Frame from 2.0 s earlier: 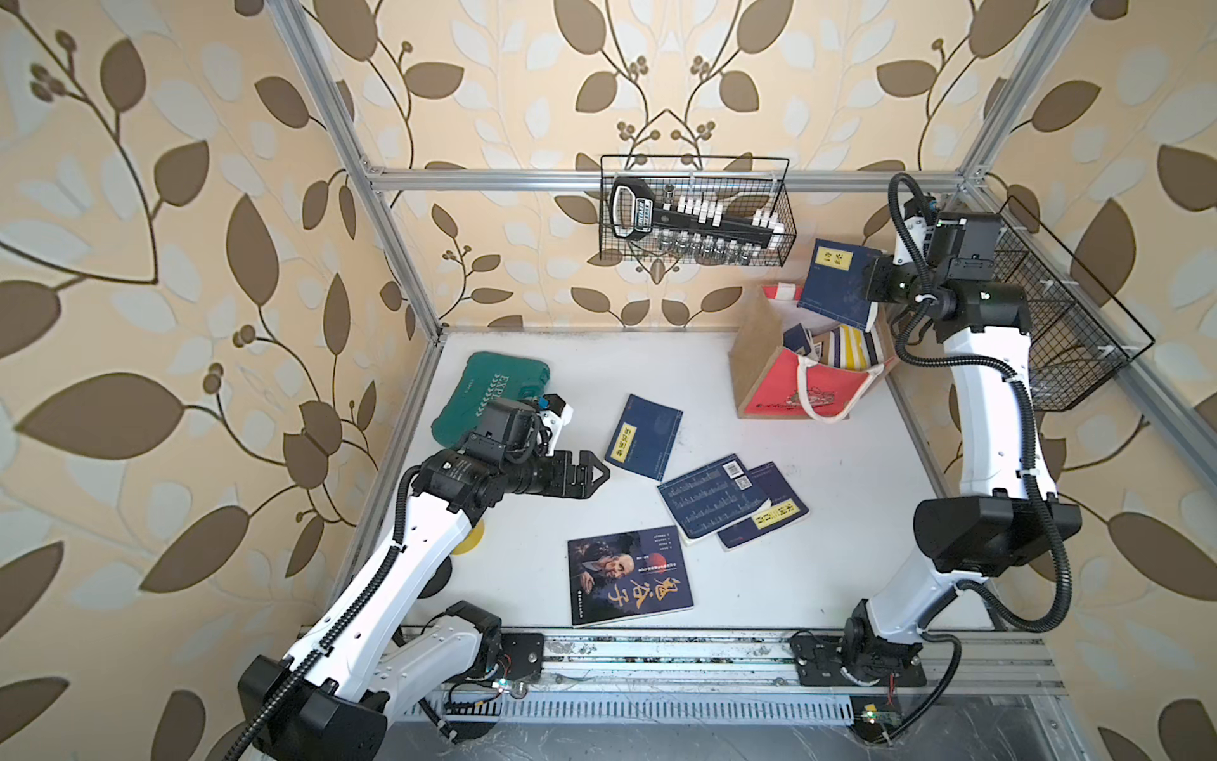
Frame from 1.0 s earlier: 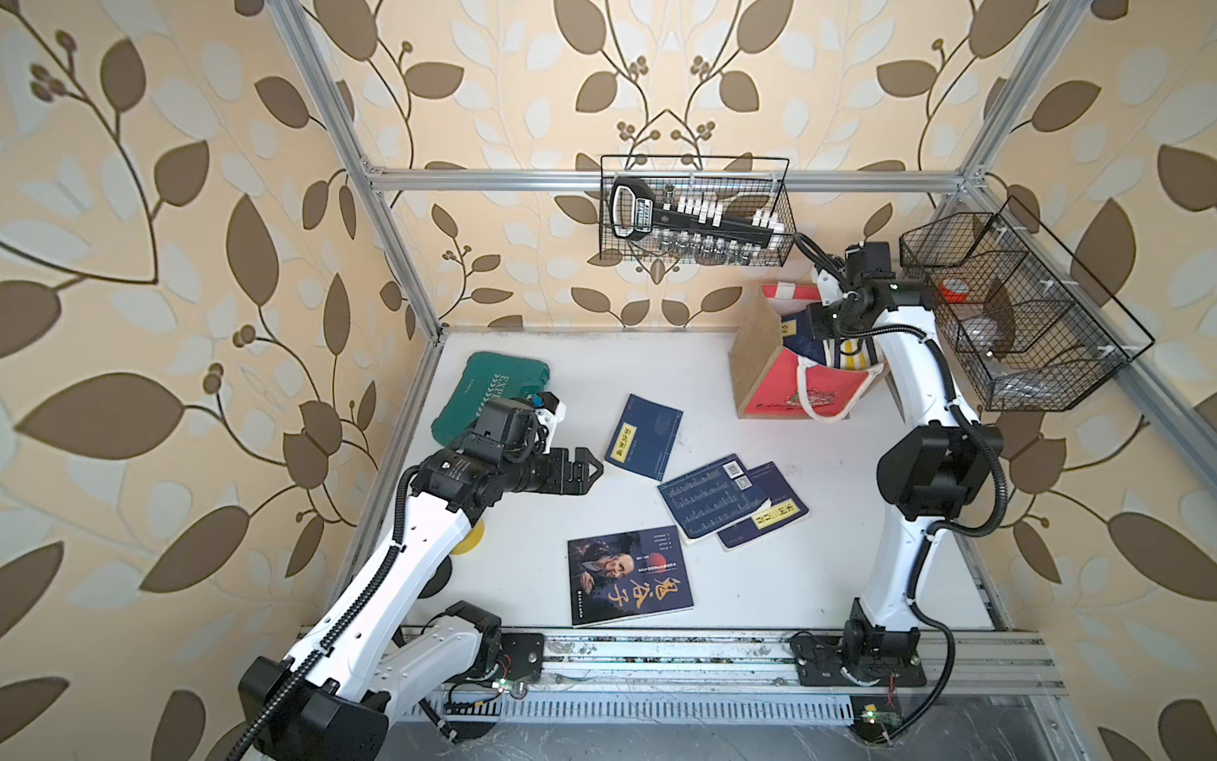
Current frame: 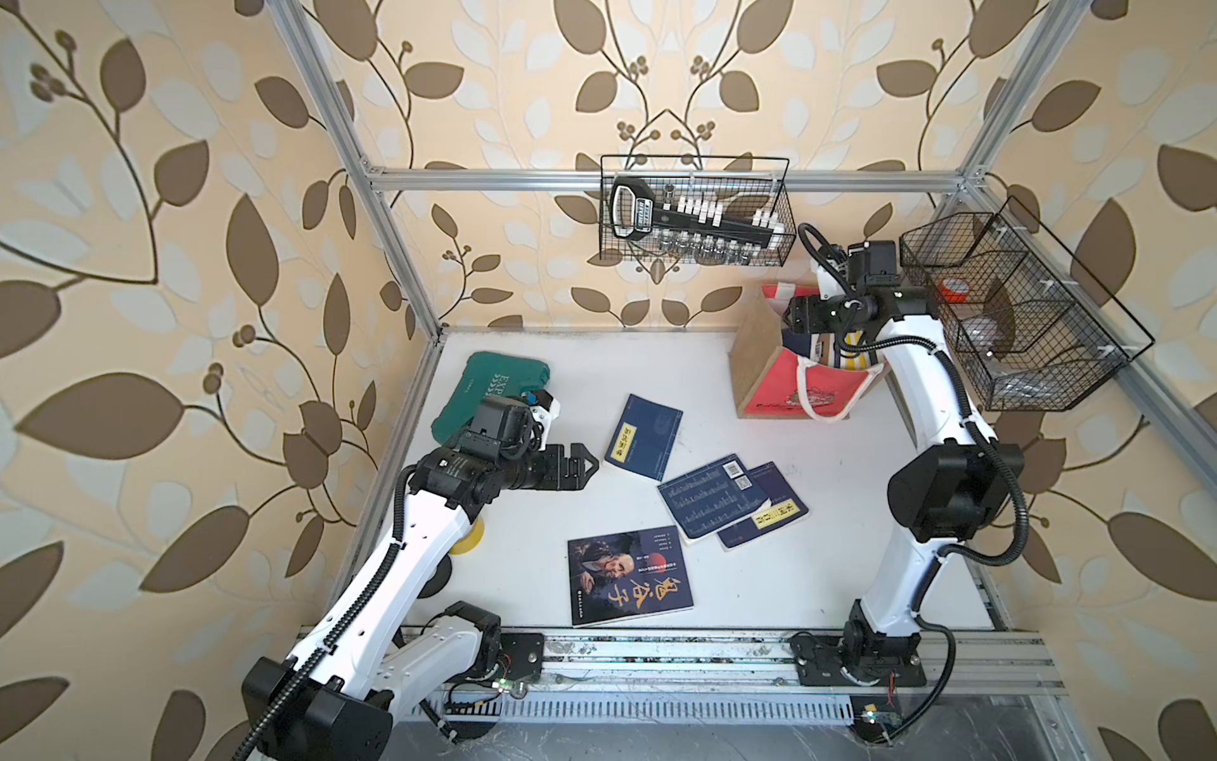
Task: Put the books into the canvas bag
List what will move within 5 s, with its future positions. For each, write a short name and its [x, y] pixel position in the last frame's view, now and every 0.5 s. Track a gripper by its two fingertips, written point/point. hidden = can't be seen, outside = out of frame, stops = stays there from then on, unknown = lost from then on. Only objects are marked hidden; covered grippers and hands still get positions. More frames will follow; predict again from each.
navy book with yellow label: [802, 350] hidden hidden hidden hidden [707, 371] stops
red canvas bag: [806, 356] [803, 357] [776, 366] [744, 374] [728, 377] stops
blue book with yellow label: [643, 436] [643, 436] [643, 436] [631, 443] [612, 453] stops
robot's left gripper: [551, 465]/[596, 465] [550, 465]/[595, 464] [549, 464]/[593, 463] [547, 462]/[592, 460] [547, 474]/[592, 461] [543, 487]/[585, 467] [545, 476]/[587, 457] [561, 477]/[598, 458] [572, 476]/[602, 460] [583, 477]/[596, 469] [588, 474]/[590, 473]
robot's right gripper: [785, 317]/[823, 314] [761, 328]/[788, 325] [725, 350]/[726, 350] [654, 366]/[675, 357] [635, 420]/[673, 390] [621, 468]/[656, 443] [623, 458]/[659, 440] [625, 456]/[662, 442] [612, 458]/[647, 447] [603, 459]/[637, 447] [601, 461]/[634, 447]

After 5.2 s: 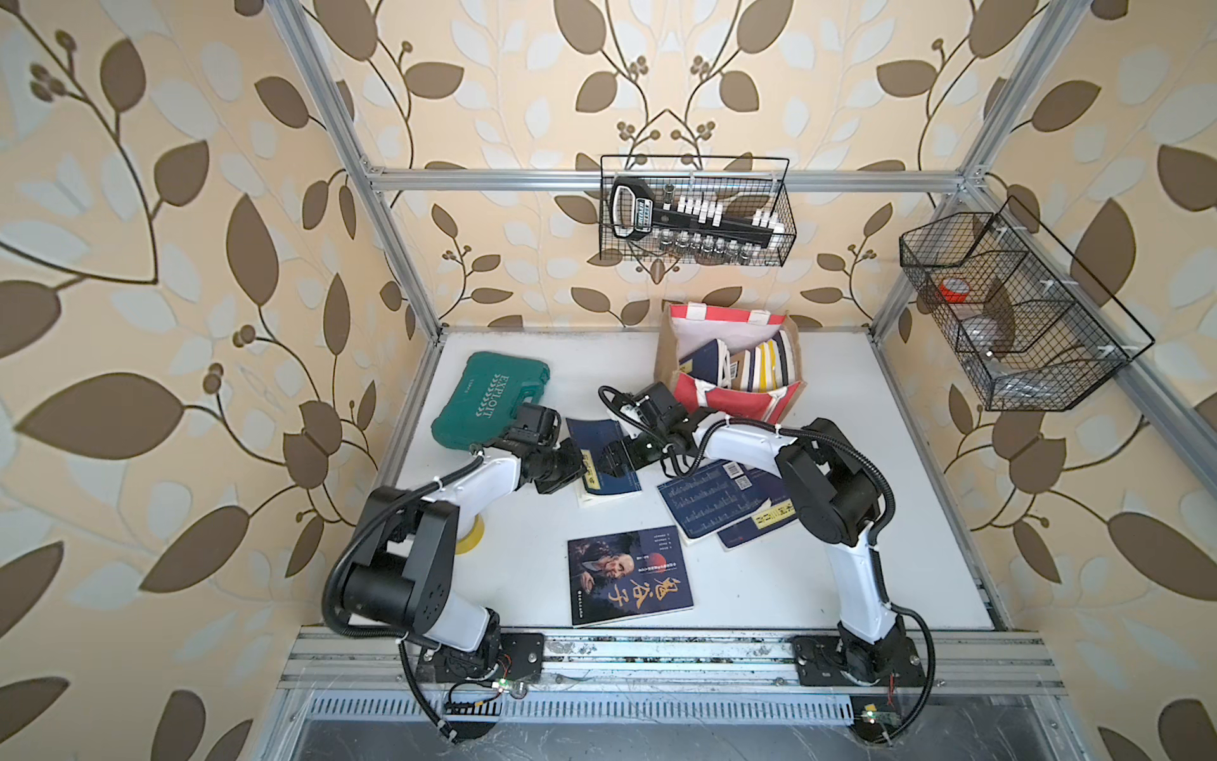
blue book with yellow label: [603, 459] [597, 444] [609, 446] [638, 427] [680, 363] [691, 349] [695, 347] [700, 356] stops
robot's left gripper: [583, 471]/[585, 470] [568, 460]/[571, 460] [585, 468]/[587, 469] [590, 471]/[592, 472] [566, 459]/[603, 472] [555, 455]/[596, 466] [554, 455]/[596, 466] [554, 455]/[595, 465] [551, 456]/[594, 462] [547, 492]/[589, 480] [541, 538]/[581, 515]
robot's right gripper: [599, 467]/[630, 454] [621, 411]/[643, 401] [643, 419]/[654, 413] [649, 417]/[649, 417] [703, 361]/[704, 360] [785, 300]/[788, 300] [738, 328]/[740, 328] [692, 355]/[702, 355] [682, 342]/[717, 341] [643, 465]/[677, 439] [653, 555]/[685, 530]

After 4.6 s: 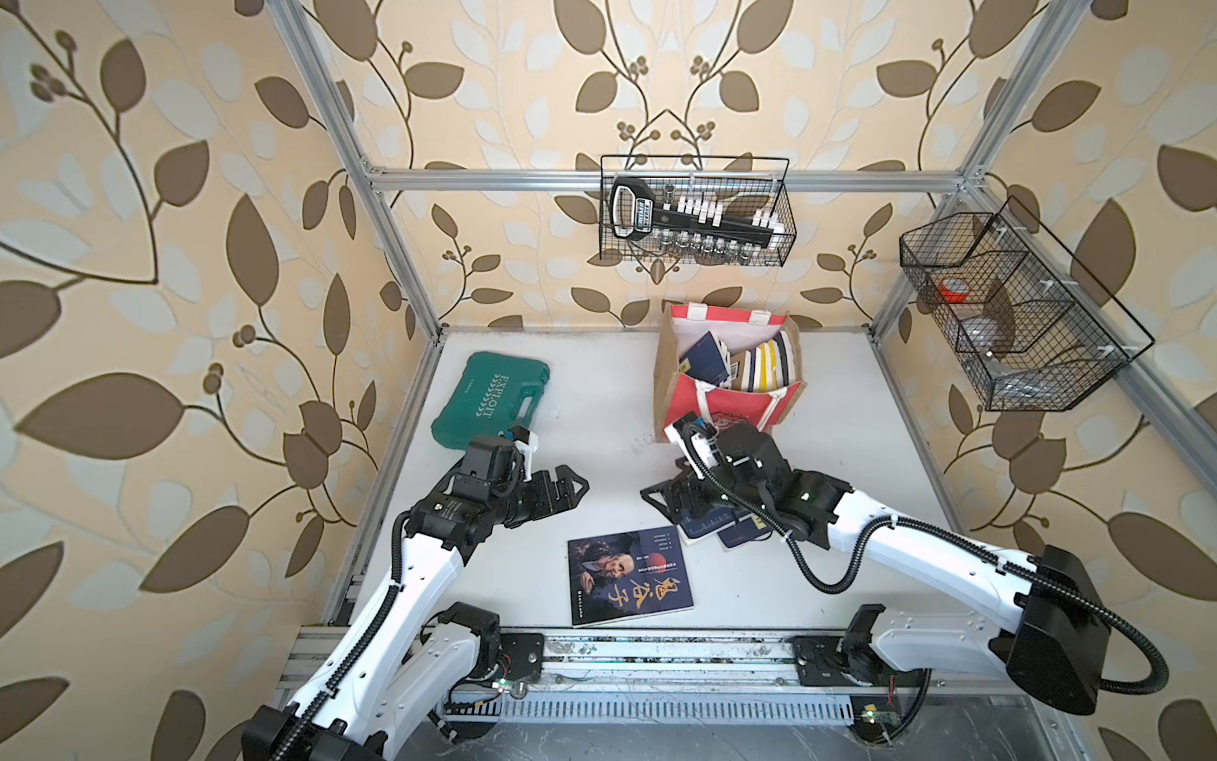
large book with portrait cover: [629, 575] [629, 575] [623, 569] [616, 562] [612, 557] [611, 555] [609, 553] [608, 552] stops
robot's left gripper: [546, 500]/[587, 486] [541, 548]/[582, 523] [554, 566]/[596, 543] [556, 561]/[595, 535] [554, 557]/[593, 530] [552, 555]/[592, 530] [537, 507]/[581, 486] [576, 485]/[620, 487] [577, 507]/[621, 507] [562, 544]/[604, 529] [574, 535]/[611, 514]
robot's right gripper: [643, 493]/[676, 466] [656, 567]/[687, 542] [663, 602]/[691, 578] [644, 585]/[672, 563] [646, 549]/[664, 537] [655, 532]/[656, 531] [647, 517]/[648, 517] [644, 492]/[644, 492] [648, 526]/[660, 516] [650, 544]/[667, 532] [652, 545]/[656, 542]

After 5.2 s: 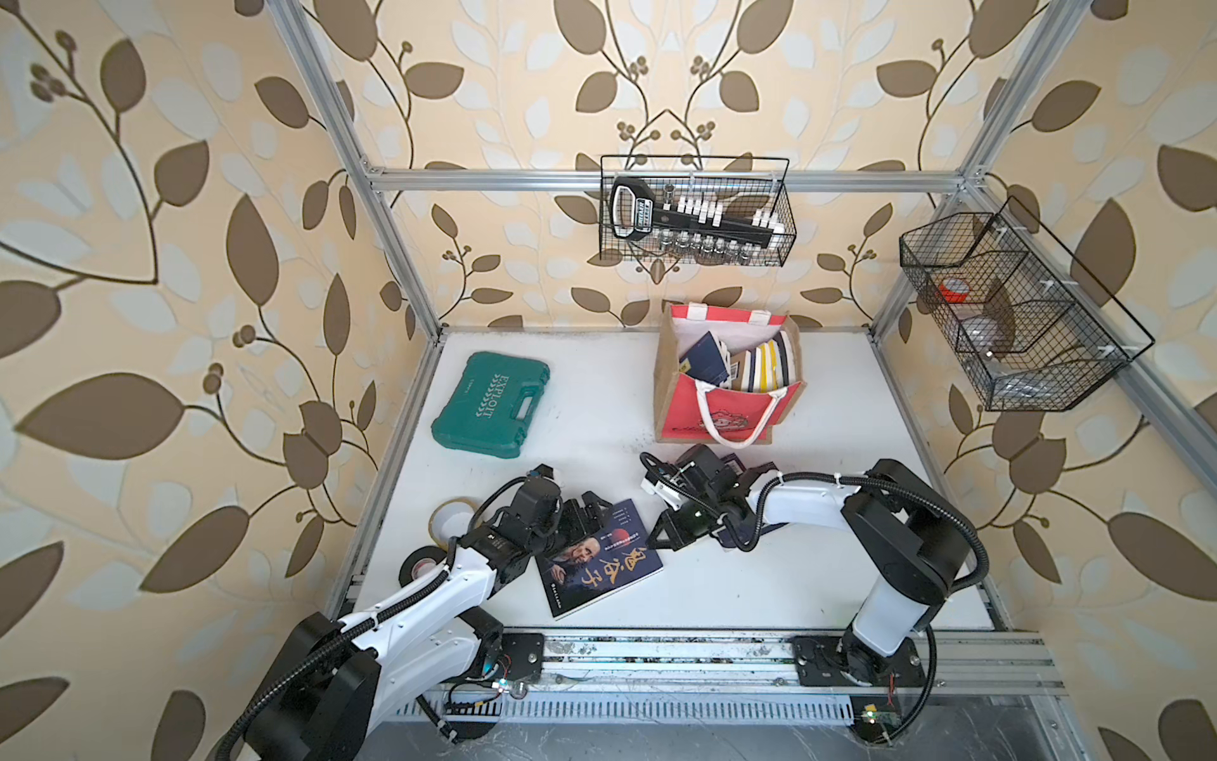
large book with portrait cover: [597, 557] [595, 556] [603, 535] [622, 519] [648, 523] [637, 531] [626, 513] [631, 508] [641, 478] [692, 379] [745, 308]
robot's left gripper: [576, 532]/[611, 510] [582, 528]/[615, 506] [572, 512]/[611, 499] [587, 476]/[625, 492] [603, 500]/[630, 529] [622, 523]/[625, 529] [611, 509]/[615, 513] [620, 504]/[623, 509] [617, 501]/[621, 506] [584, 460]/[620, 489] [560, 448]/[603, 467]
robot's right gripper: [648, 546]/[649, 545] [634, 541]/[635, 540] [639, 513]/[640, 512] [662, 507]/[662, 505] [683, 500]/[683, 498] [683, 492]/[682, 490] [691, 459]/[699, 420] [683, 483]/[680, 446] [682, 470]/[681, 467] [743, 343]/[745, 341] [803, 305]/[807, 305]

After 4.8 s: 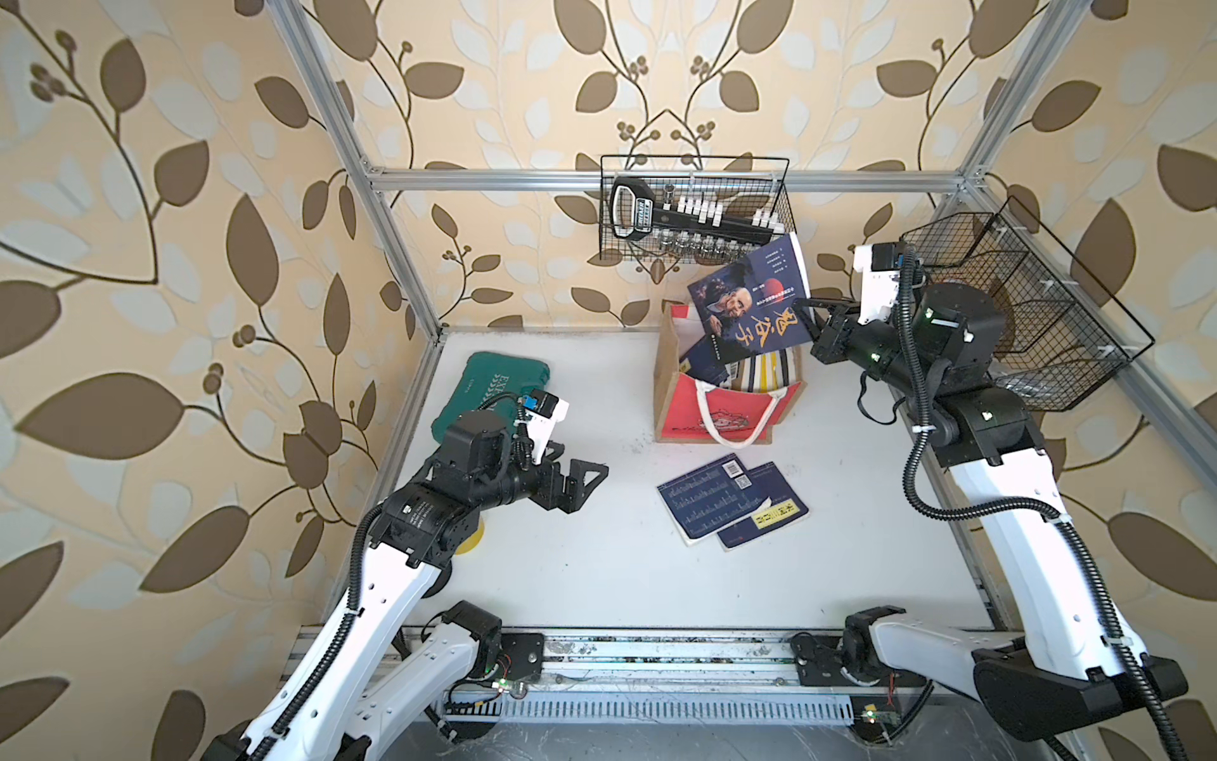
large book with portrait cover: [751, 299] [737, 321] [712, 327] [688, 316] [692, 316] [702, 331] [723, 360] [693, 353] stops
robot's left gripper: [564, 450]/[606, 470] [560, 449]/[602, 467] [560, 449]/[602, 467] [559, 448]/[602, 466] [559, 448]/[601, 466] [558, 448]/[601, 466] [556, 447]/[599, 464] [555, 446]/[598, 464] [556, 446]/[599, 463] [569, 450]/[609, 463] [613, 485]/[650, 486]
robot's right gripper: [796, 303]/[799, 303] [775, 321]/[778, 321] [707, 330]/[710, 330] [693, 311]/[696, 311] [709, 315]/[711, 315] [735, 338]/[737, 340] [749, 365]/[751, 366] [695, 357]/[697, 358] [675, 363]/[696, 368] [713, 344]/[753, 348] [746, 451]/[789, 461]

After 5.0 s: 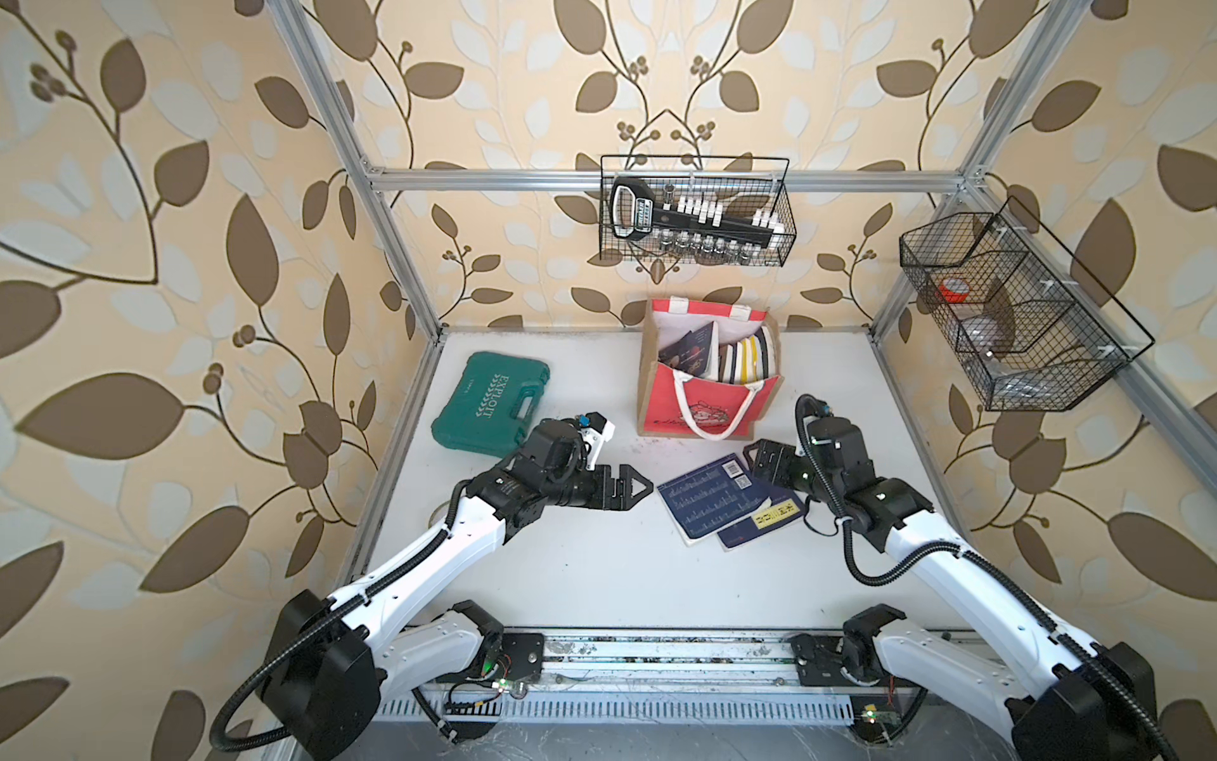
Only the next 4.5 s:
blue book with QR code: [711, 497] [711, 497] [692, 495] [692, 495] [689, 495] [687, 496] [681, 491] [667, 481] [659, 483] [652, 487]
robot's left gripper: [613, 485]/[650, 486] [635, 507]/[673, 504] [651, 518]/[673, 513] [656, 520]/[658, 520] [654, 513]/[655, 512] [650, 517]/[651, 516] [639, 504]/[653, 503] [614, 457]/[655, 473] [607, 466]/[638, 497] [620, 492]/[623, 496]
robot's right gripper: [746, 451]/[789, 461] [727, 486]/[766, 497] [709, 494]/[738, 497] [704, 496]/[730, 498] [721, 487]/[741, 490] [719, 494]/[731, 496] [723, 490]/[724, 490] [702, 476]/[703, 475] [709, 482]/[709, 480] [710, 472]/[722, 435]

